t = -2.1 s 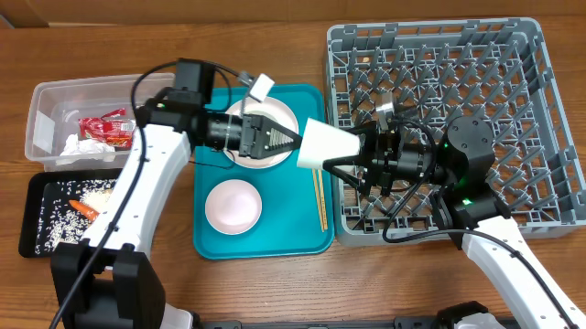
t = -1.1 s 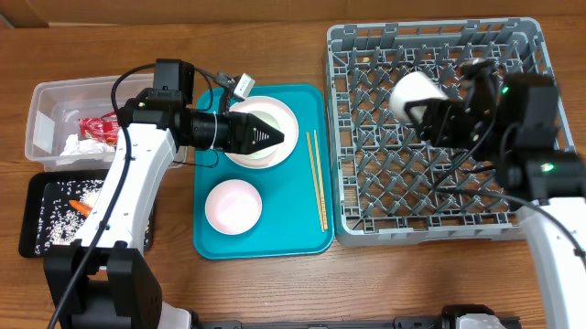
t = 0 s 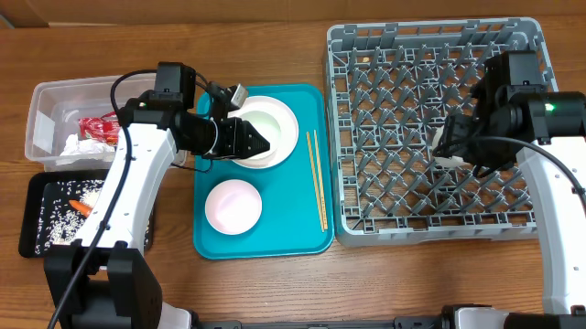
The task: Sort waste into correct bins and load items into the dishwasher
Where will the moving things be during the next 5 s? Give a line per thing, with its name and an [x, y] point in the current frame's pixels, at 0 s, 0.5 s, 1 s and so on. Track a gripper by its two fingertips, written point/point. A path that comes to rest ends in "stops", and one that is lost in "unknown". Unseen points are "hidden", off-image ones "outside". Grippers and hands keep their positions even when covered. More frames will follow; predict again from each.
white cup: [451, 147] [451, 159] [454, 165] [456, 172] [454, 175] [452, 176] [449, 178] stops
robot's left gripper: [258, 148]/[268, 146] [263, 152]/[274, 151] [263, 153]/[273, 152] [263, 153]/[274, 152] [263, 153]/[274, 151] [263, 153]/[274, 151] [262, 153]/[274, 151] [261, 153]/[275, 151] [259, 155]/[270, 154] [206, 177]/[223, 174] [200, 207]/[219, 203]
robot's right gripper: [443, 147]/[475, 153] [440, 157]/[472, 163] [447, 166]/[478, 175] [445, 167]/[476, 175] [443, 168]/[473, 177] [443, 170]/[473, 178] [439, 175]/[468, 184] [434, 174]/[473, 186] [434, 160]/[474, 173] [400, 148]/[438, 159] [363, 154]/[402, 157]

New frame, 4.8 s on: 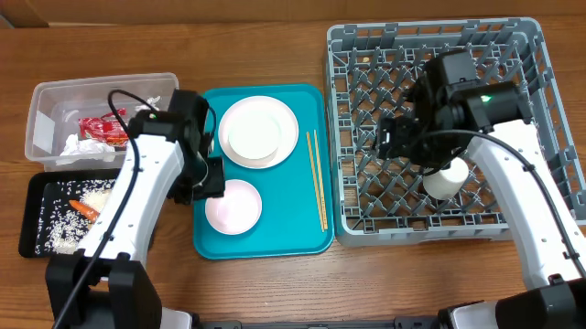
pink bowl: [233, 207] [233, 207] [235, 207] [237, 206] [242, 191] [253, 170] [273, 168] stops
robot's left gripper: [199, 200]/[218, 197] [205, 211]/[221, 207] [207, 213]/[219, 211] [212, 211]/[215, 211] [211, 212]/[211, 212] [234, 172]/[234, 172] [247, 171]/[248, 171] [249, 171]/[249, 171] [250, 170]/[250, 170] [249, 171]/[250, 171] [249, 172]/[258, 171]
robot's right gripper: [371, 152]/[410, 157] [362, 154]/[401, 157] [364, 155]/[405, 157] [364, 156]/[409, 158] [363, 152]/[408, 154] [353, 152]/[395, 154] [318, 158]/[344, 153] [296, 168]/[317, 158] [294, 168]/[311, 160] [303, 161]/[306, 159] [304, 160]/[304, 160]

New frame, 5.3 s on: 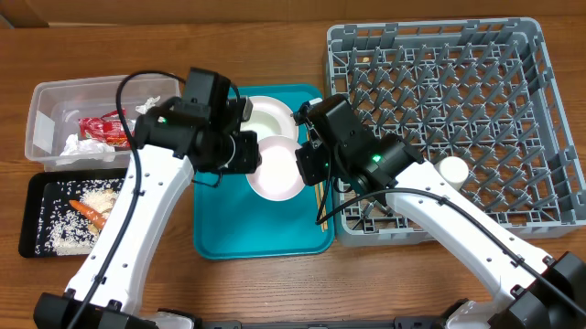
pink bowl: [277, 168] [286, 151] [322, 74] [373, 40] [402, 24] [399, 36] [393, 46] [380, 58] [372, 67] hidden [368, 79]
robot's left gripper: [249, 161]/[261, 160] [240, 137]/[265, 137] [216, 132]/[265, 133] stops
robot's right gripper: [302, 157]/[302, 157] [314, 139]/[314, 139] [365, 65]/[365, 65] [425, 22]/[425, 22] [410, 21]/[410, 21] [404, 32]/[404, 32] [398, 37]/[399, 36] [395, 59]/[400, 45] [380, 88]/[389, 67] [375, 77]/[393, 58] [395, 56]/[395, 56]

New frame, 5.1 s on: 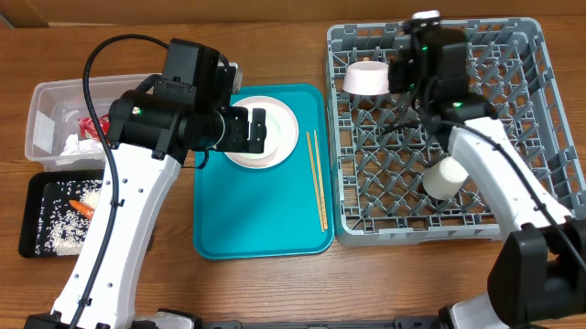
robot's left gripper: [214, 131]/[264, 132] [214, 131]/[264, 132] [214, 131]/[264, 132] [214, 131]/[264, 132] [214, 131]/[264, 132] [216, 124]/[266, 125] [210, 116]/[249, 116] [213, 120]/[258, 118] [224, 123]/[245, 121] [224, 135]/[240, 134] [232, 142]/[233, 142]
robot's right gripper: [400, 52]/[400, 52] [379, 49]/[379, 49] [371, 63]/[371, 63] [374, 74]/[374, 74] [378, 87]/[382, 86] [357, 134]/[383, 135] [359, 143]/[388, 144] [359, 149]/[396, 150] stops

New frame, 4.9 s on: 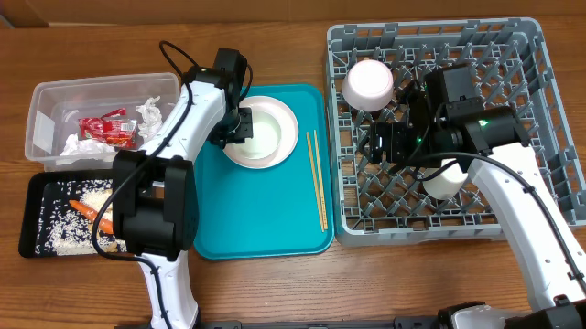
greenish-white bowl: [255, 134] [252, 123] [276, 128] [298, 137] [312, 140] [320, 141] [324, 136] [329, 129] [334, 122] [363, 110] [427, 101]
robot's left gripper: [230, 141]/[236, 140] [225, 130]/[225, 130] [249, 126]/[250, 126] [271, 139]/[271, 139] [286, 133]/[286, 133] [292, 135]/[292, 135] [294, 135]/[294, 135] [297, 136]/[297, 136] [300, 123]/[313, 124] [282, 97]/[296, 98] [238, 94]/[267, 95]
robot's right gripper: [361, 150]/[400, 151] [360, 150]/[401, 151] [351, 147]/[376, 146] [347, 141]/[371, 140] [334, 144]/[357, 142] [340, 144]/[349, 143] [344, 142]/[351, 142] [353, 136]/[353, 136] [359, 122]/[359, 122] [402, 102]/[402, 102] [462, 98]/[462, 98]

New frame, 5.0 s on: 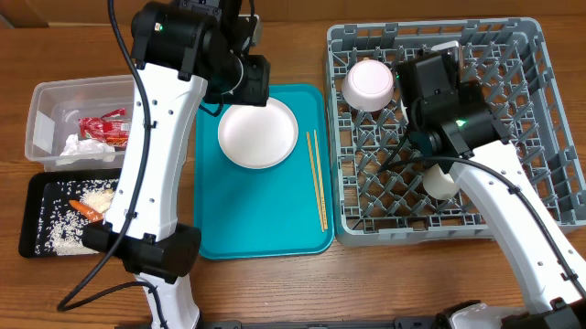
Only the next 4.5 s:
greenish-white bowl: [427, 101] [445, 89] [438, 97] [427, 112] [425, 120] [432, 118] [440, 115] [442, 113] [451, 111] [451, 112]
robot's left gripper: [238, 94]/[267, 95] [195, 55]/[248, 51] [161, 50]/[214, 40] stops
robot's right gripper: [462, 98]/[462, 98] [468, 89]/[468, 89] [459, 90]/[459, 89] [427, 104]/[427, 104] [423, 110]/[423, 110] [432, 104]/[432, 104] [439, 101]/[439, 101] [442, 99]/[442, 99] [450, 95]/[450, 95] [447, 98]/[447, 98]

